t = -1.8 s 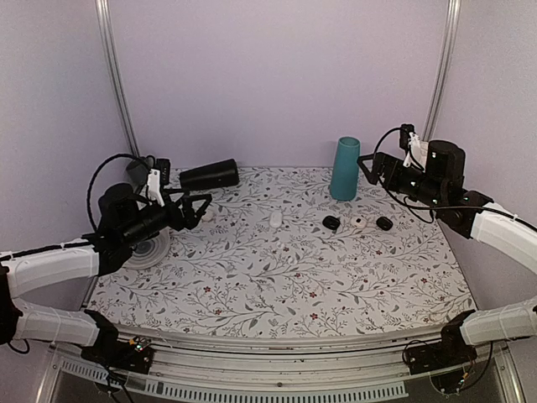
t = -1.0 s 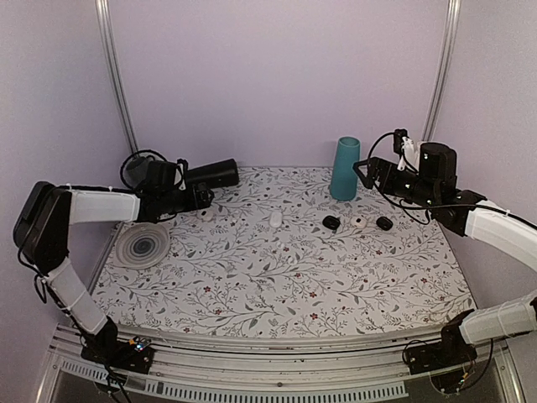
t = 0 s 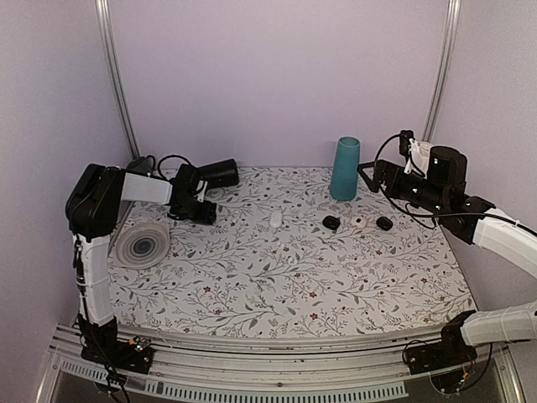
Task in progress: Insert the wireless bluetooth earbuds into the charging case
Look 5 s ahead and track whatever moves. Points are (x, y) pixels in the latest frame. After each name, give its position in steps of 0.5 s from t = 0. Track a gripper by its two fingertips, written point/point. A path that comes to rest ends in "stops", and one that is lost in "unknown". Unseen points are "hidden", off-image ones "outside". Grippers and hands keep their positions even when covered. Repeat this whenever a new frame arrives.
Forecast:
cream earbud charging case: hidden hidden (225, 185) (248, 185) (274, 189) (284, 197) (284, 199) (285, 201) (295, 193) (301, 188) (297, 191)
robot's left gripper: (195, 215)/(214, 218) (198, 215)/(211, 218) (207, 193)/(220, 197) (243, 182)/(256, 192) (268, 183)/(282, 199) (278, 189)/(292, 206) (279, 189)/(293, 206) (277, 187)/(297, 211) (278, 198)/(299, 223) (282, 203)/(288, 217) (285, 196)/(284, 202)
robot's right gripper: (358, 167)/(382, 174) (357, 169)/(380, 176) (348, 185)/(368, 192) (330, 188)/(346, 196) (304, 184)/(315, 191) (292, 193)/(300, 198) (287, 194)/(292, 197) (287, 196)/(290, 198) (298, 190)/(302, 190) (310, 186)/(313, 186) (306, 192)/(306, 189)

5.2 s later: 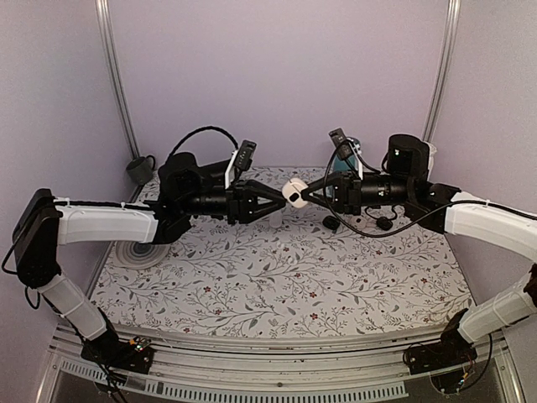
cream earbud charging case: (295, 192) (295, 194) (295, 196) (294, 200) (294, 200) (293, 200) (289, 198) (283, 187) (272, 179) (269, 168) (269, 165)
robot's left gripper: (285, 197)/(284, 202) (288, 192)/(286, 197) (291, 197)/(290, 202) (291, 201)/(290, 204) (291, 201)/(290, 205) (289, 203)/(288, 208) (283, 200)/(282, 205) (277, 191)/(278, 195) (266, 182)/(267, 186) (262, 171)/(262, 175) (264, 171)/(264, 174)
robot's right gripper: (302, 194)/(303, 192) (302, 196)/(302, 193) (301, 198)/(301, 194) (300, 201)/(300, 197) (300, 201)/(300, 198) (296, 198)/(298, 192) (298, 187)/(303, 182) (300, 188)/(305, 184) (297, 190)/(302, 186) (284, 184)/(286, 178) (275, 177)/(275, 172)

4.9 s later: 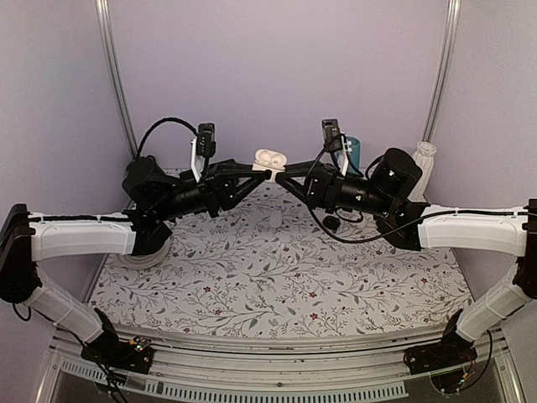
cream earbud charging case: (269, 165) (269, 164) (270, 161) (270, 165) (269, 169) (268, 170) (267, 170) (252, 169) (236, 165) (204, 148) (192, 144)
robot's left gripper: (263, 170)/(263, 174) (264, 169)/(264, 173) (266, 167)/(265, 171) (270, 174)/(269, 184) (264, 173)/(262, 184) (263, 176)/(262, 181) (263, 174)/(263, 179) (245, 174)/(246, 177) (237, 176)/(239, 179) (204, 157)/(208, 158) (190, 152)/(193, 153)
robot's right gripper: (276, 177)/(276, 172) (273, 178)/(273, 175) (274, 176)/(274, 174) (275, 179)/(275, 176) (274, 184)/(275, 180) (275, 183)/(275, 180) (274, 186)/(277, 178) (287, 185)/(296, 178) (279, 193)/(291, 190) (248, 186)/(260, 186) (232, 198)/(243, 198)

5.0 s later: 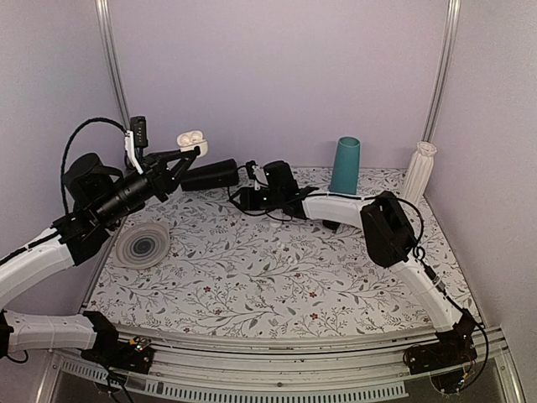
cream earbud charging case: (192, 144) (184, 154) (204, 181) (223, 192) (234, 191) (242, 194) (245, 204) (251, 222) (271, 250) (264, 227) (250, 200)
cream earbud: (236, 216) (236, 216) (236, 216) (236, 216) (236, 216) (236, 216) (237, 219) (243, 232) (262, 264) (265, 267) (265, 267)
cream earbud: (232, 222) (232, 222) (232, 222) (232, 222) (232, 222) (232, 222) (233, 225) (237, 236) (253, 267) (253, 273) (253, 273)
robot's left gripper: (189, 152)/(193, 153) (182, 161)/(186, 160) (200, 189)/(203, 187) (221, 191)/(223, 189) (229, 195)/(231, 192) (239, 197)/(241, 194) (242, 204)/(244, 201) (246, 223)/(247, 220) (266, 253)/(268, 250) (258, 232)/(260, 230) (246, 206)/(247, 207)
robot's right gripper: (232, 199)/(243, 199) (235, 198)/(243, 203) (249, 196)/(257, 202) (276, 148)/(283, 154) (283, 156)/(291, 161) (290, 156)/(297, 160) (295, 156)/(302, 160) (298, 163)/(306, 167) (304, 175)/(312, 179) (304, 186)/(312, 188) (278, 204)/(286, 198)

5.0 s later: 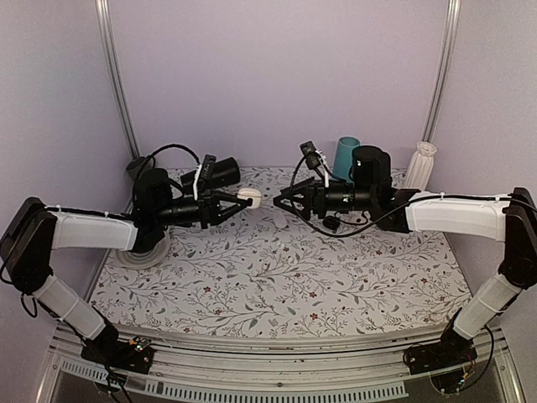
cream earbud charging case: (248, 198) (254, 196) (257, 196) (260, 202) (255, 197) (235, 182) (224, 175) (220, 175) (218, 175) stops
robot's left gripper: (245, 202)/(246, 204) (250, 200)/(251, 204) (252, 200)/(252, 205) (256, 208)/(255, 213) (251, 203)/(252, 208) (227, 185)/(230, 189) (219, 181)/(222, 184) (216, 182)/(219, 185) stops
robot's right gripper: (274, 203)/(281, 195) (260, 201)/(267, 191) (261, 200)/(267, 191) (268, 188)/(274, 182) (271, 183)/(277, 178) (282, 193)/(292, 191) (275, 247)/(286, 245) (261, 267)/(272, 268) (253, 266)/(264, 268) (262, 246)/(274, 248) (248, 261)/(261, 259)

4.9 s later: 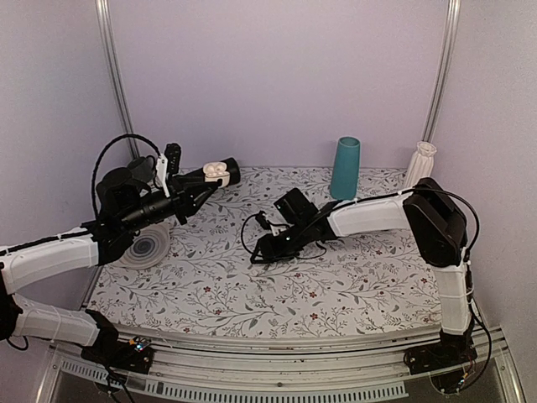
cream earbud: (253, 273) (253, 273) (253, 278) (258, 283) (258, 283) hidden (258, 283) hidden (258, 283) (258, 283) (259, 295)
robot's right gripper: (253, 260)/(265, 259) (236, 255)/(248, 254) (242, 275)/(253, 271) (275, 284)/(287, 280) (267, 279)/(279, 276) (247, 291)/(259, 287) (262, 281)/(276, 277) (254, 295)/(268, 292) (258, 287)/(272, 283) (263, 283)/(278, 279) (254, 294)/(268, 289)

